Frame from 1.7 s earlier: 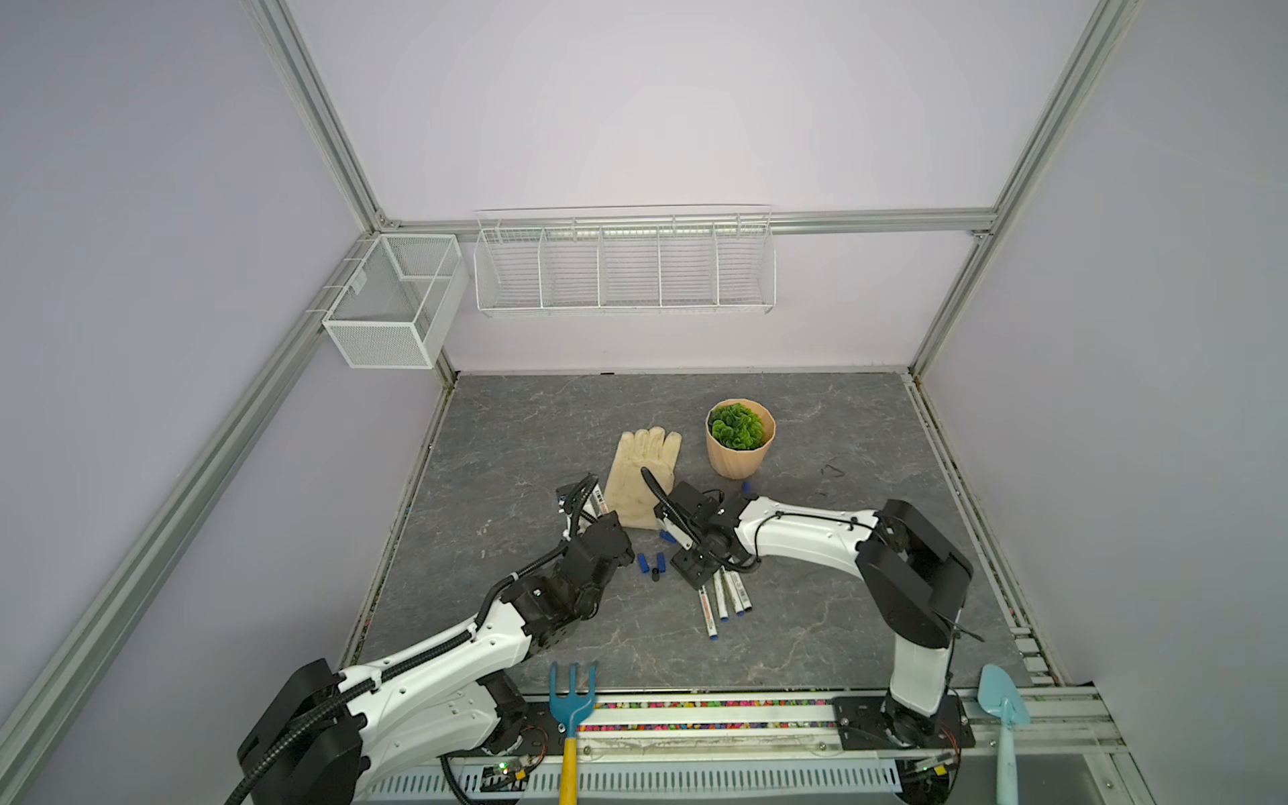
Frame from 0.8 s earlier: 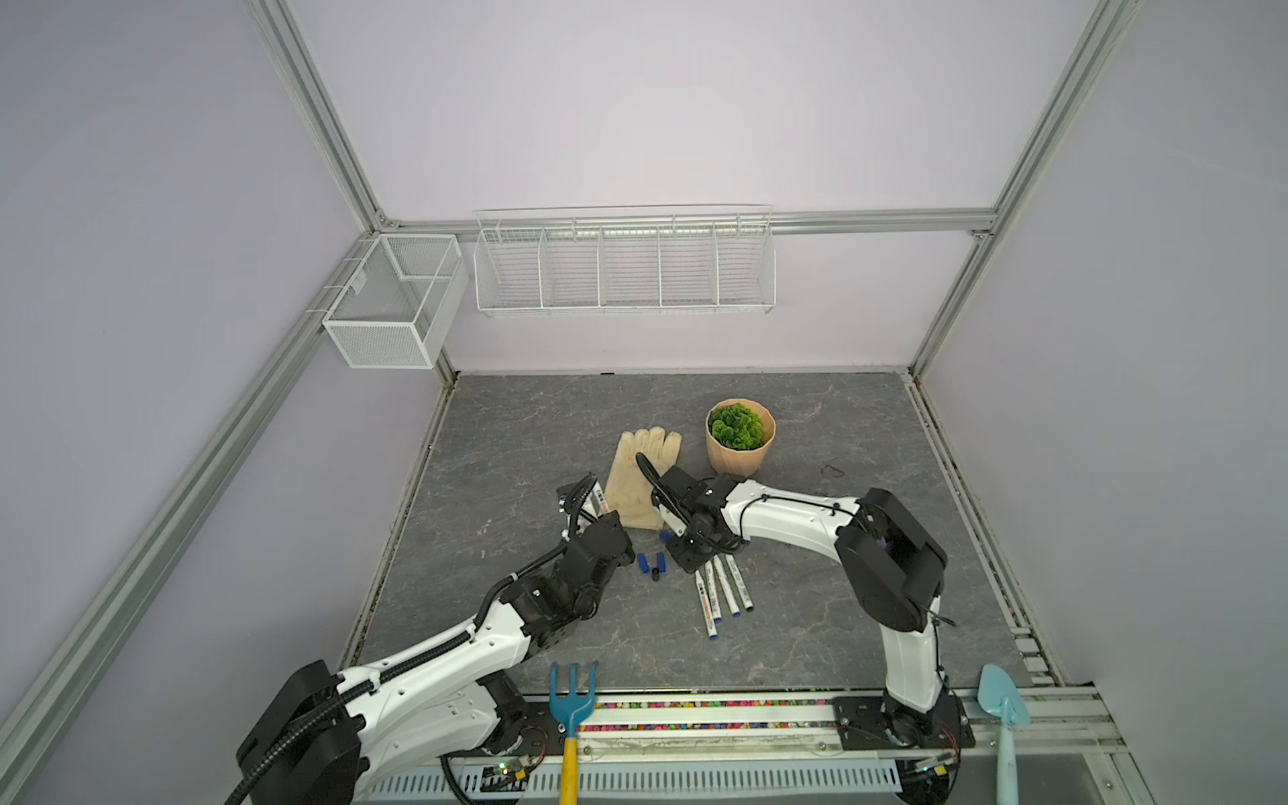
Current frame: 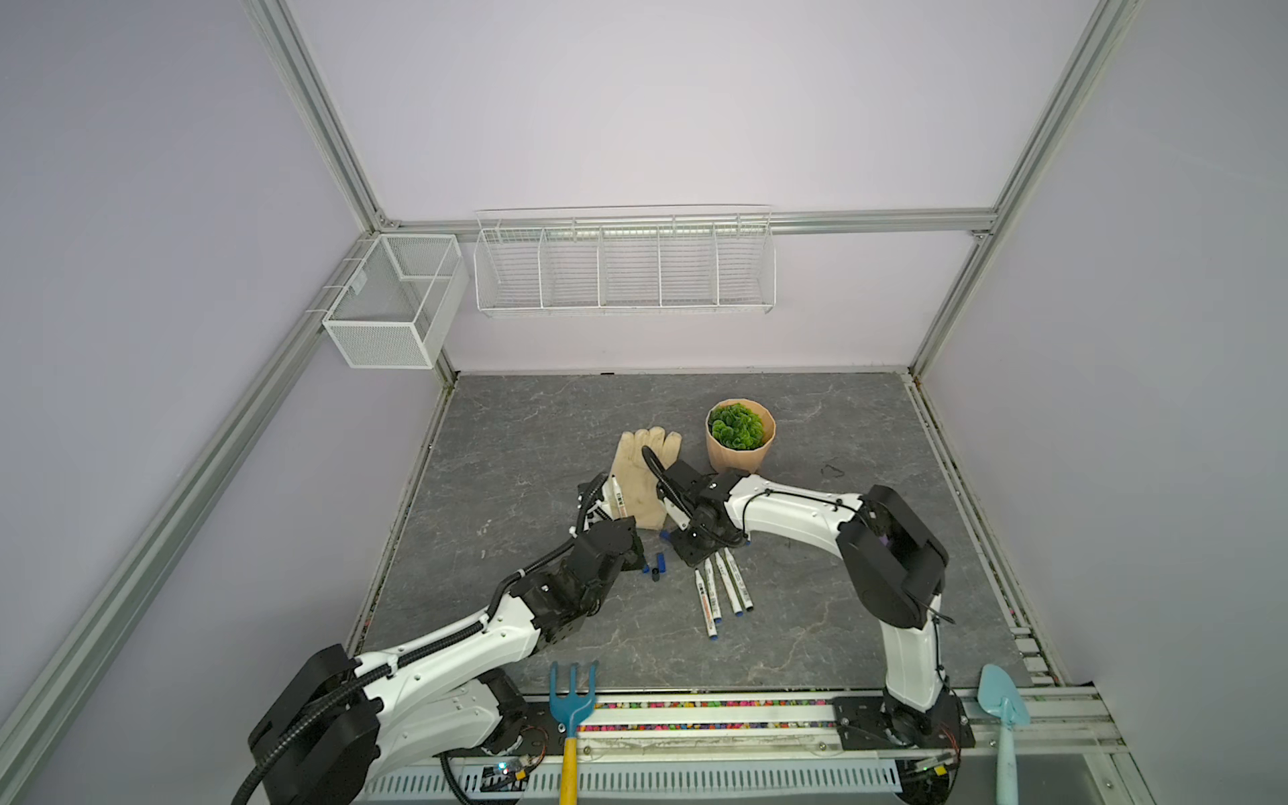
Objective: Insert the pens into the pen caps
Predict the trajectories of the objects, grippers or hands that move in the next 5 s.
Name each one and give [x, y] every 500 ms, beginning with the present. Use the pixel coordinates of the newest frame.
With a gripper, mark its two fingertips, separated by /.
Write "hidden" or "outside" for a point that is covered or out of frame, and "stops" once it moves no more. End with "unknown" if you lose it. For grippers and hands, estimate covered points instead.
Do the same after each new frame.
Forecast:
white marker pen: [618, 505] [668, 519] [709, 530] [711, 533] [712, 536] [714, 538] [721, 543] [727, 537] [727, 543] [723, 543] [716, 543]
blue pen cap: [664, 535] hidden hidden hidden [720, 502] [720, 506] [728, 509] [731, 503] [731, 513] stops
left gripper: [614, 519]/[626, 517] [664, 533]/[675, 534] [705, 544]/[715, 548] [707, 546]/[717, 550] [708, 547]/[718, 551] [710, 548]/[720, 552] [717, 553]/[727, 557] [727, 545]/[735, 553] [727, 551]/[735, 559] [722, 551]/[730, 559] [710, 553]/[718, 561]
right gripper: [664, 541]/[672, 531] [697, 513]/[702, 504] [722, 491]/[726, 483] [720, 492]/[724, 484] [718, 494]/[722, 486] [718, 500]/[722, 492] [727, 505]/[731, 497] [731, 499]/[735, 491] [732, 509]/[737, 501] [734, 514]/[737, 506] [738, 520]/[736, 510]

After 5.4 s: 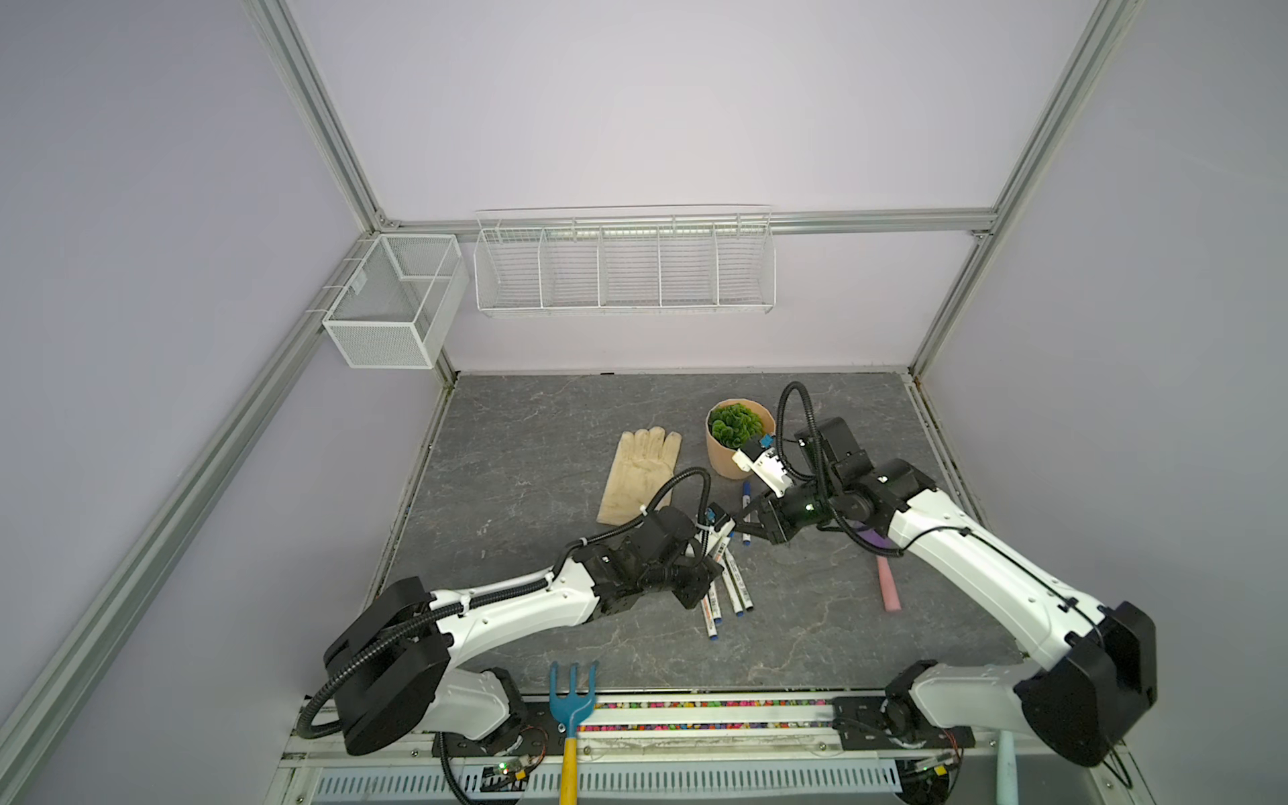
right gripper: [737, 523]/[735, 515] [734, 530]/[732, 522] [733, 537]/[731, 528] [735, 541]/[732, 533] [733, 544]/[731, 536] [733, 544]/[731, 536] [738, 534]/[736, 526] [743, 526]/[741, 518] [748, 522]/[747, 513] [754, 519]/[754, 508] [759, 517]/[759, 505]

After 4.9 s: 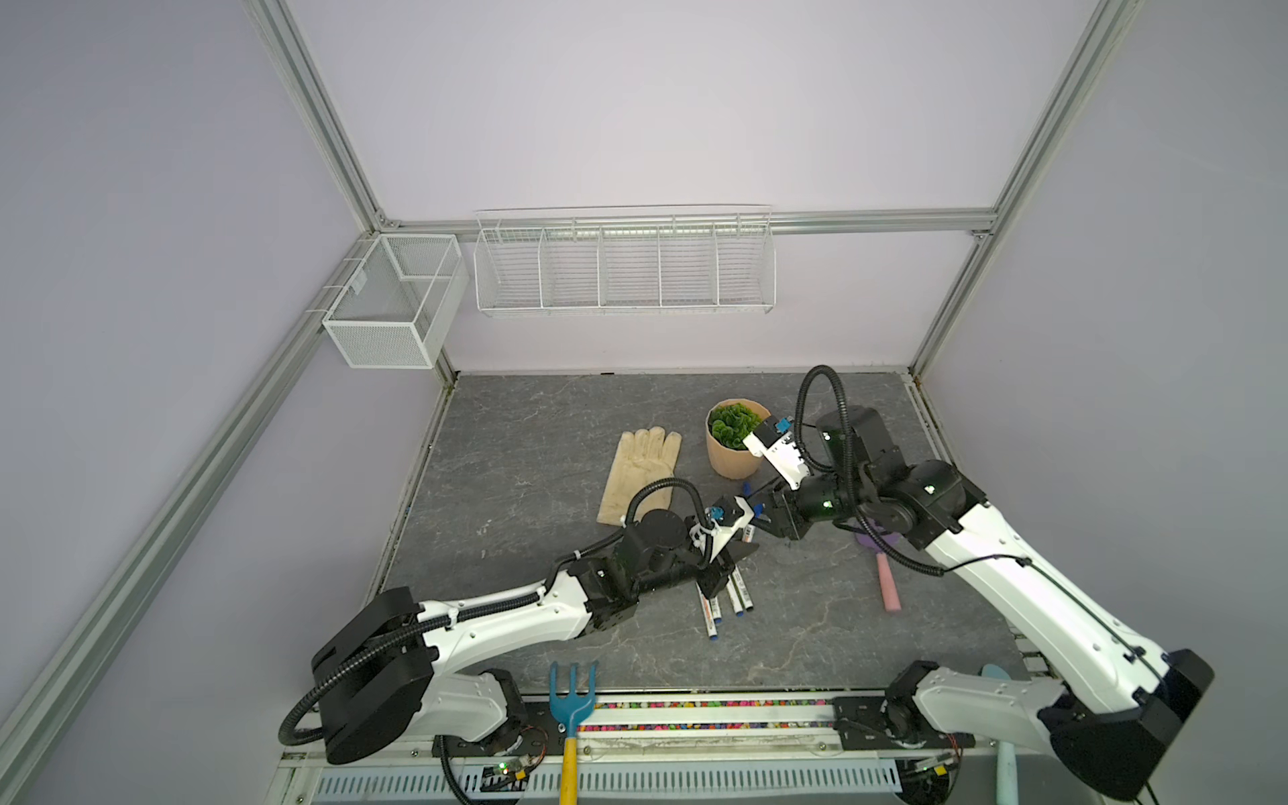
white marker pen: [727, 535] [727, 535] [728, 535] [727, 544] [724, 561] [723, 561] [722, 561] [722, 561] [722, 561] [731, 559] [739, 556]
blue pen cap: [759, 511] [759, 511] [759, 511] hidden hidden hidden [779, 559] [779, 559] [779, 559] [762, 526] [753, 510]
left gripper: [727, 539]/[735, 547] [727, 539]/[735, 547] [728, 539]/[736, 547] [726, 550]/[735, 558] [722, 570]/[731, 578] [721, 570]/[729, 578] [721, 570]/[728, 578] [721, 570]/[728, 578] [721, 570]/[728, 578] [728, 568]/[735, 576] [736, 566]/[742, 574]
right gripper: [759, 517]/[759, 505] [759, 517]/[759, 505] [759, 517]/[759, 505] [760, 517]/[761, 506] [763, 515]/[765, 507] [774, 562]/[782, 557] [771, 559]/[783, 556] [771, 557]/[785, 555] [773, 556]/[785, 554] [756, 519]/[764, 513] [748, 500]/[754, 492]

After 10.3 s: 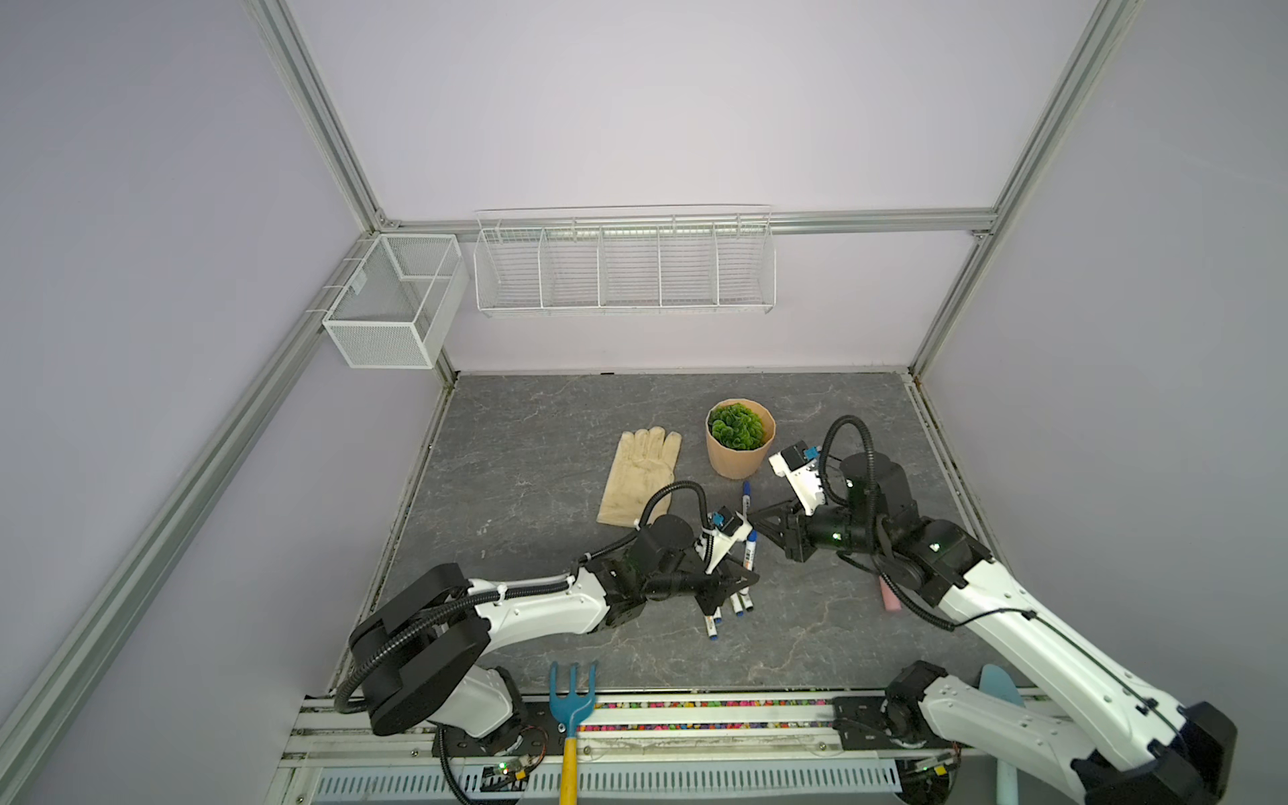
white marker pen: [747, 568] [739, 572] [732, 573] [730, 561] [729, 545] [731, 511] [724, 489] [712, 493] [722, 501] [731, 509] [736, 509]
blue pen cap: [751, 537] [746, 547] [742, 552] [737, 537] [732, 518] [732, 483] [724, 462] [712, 469] [721, 475] [728, 483] [735, 483]
left gripper: [747, 572]/[753, 580] [736, 580]/[742, 588] [727, 581]/[733, 589] [727, 568]/[734, 576] [727, 552]/[735, 559] [727, 524]/[738, 529] [719, 504]/[731, 506] [708, 501]/[721, 503] [718, 507]/[731, 509] [727, 511]/[739, 513] [730, 511]/[742, 512]
right gripper: [749, 525]/[755, 517] [746, 535]/[752, 527] [743, 541]/[748, 533] [737, 526]/[741, 518] [736, 514]/[740, 506] [755, 511]/[758, 501] [811, 503]/[814, 491] [843, 499]/[847, 485] [843, 499]/[847, 485] [841, 499]/[845, 485] [808, 506]/[810, 495]

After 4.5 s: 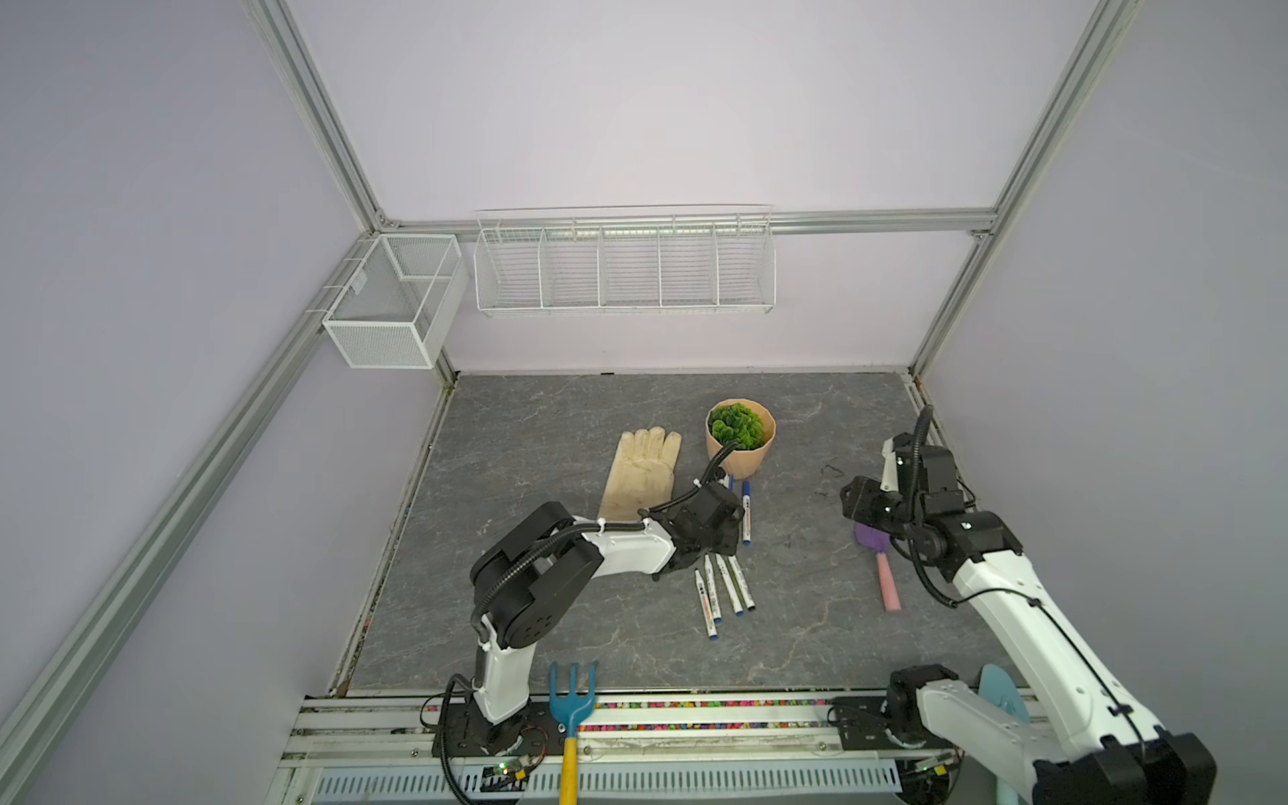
white marker pen: [741, 580] [741, 580] [737, 581] [737, 582] [737, 582] [737, 582] [737, 582] [741, 582] [743, 572] [761, 520] [754, 509]
left gripper: [727, 511]/[739, 513] [730, 511]/[742, 512] [727, 513]/[741, 513] [727, 513]/[741, 513] [716, 510]/[730, 511] [702, 505]/[717, 509] [702, 515]/[714, 521] [702, 515]/[714, 521] [702, 513]/[714, 519] [706, 527]/[716, 533] [731, 532]/[741, 538]
right gripper: [841, 499]/[845, 485] [808, 506]/[810, 495] [753, 496]/[755, 486] [736, 496]/[738, 486] [732, 525]/[737, 517] [728, 559]/[739, 553] [728, 574]/[741, 570] [731, 576]/[741, 572] [737, 572]/[747, 568] [757, 516]/[763, 509] [753, 502]/[759, 494]

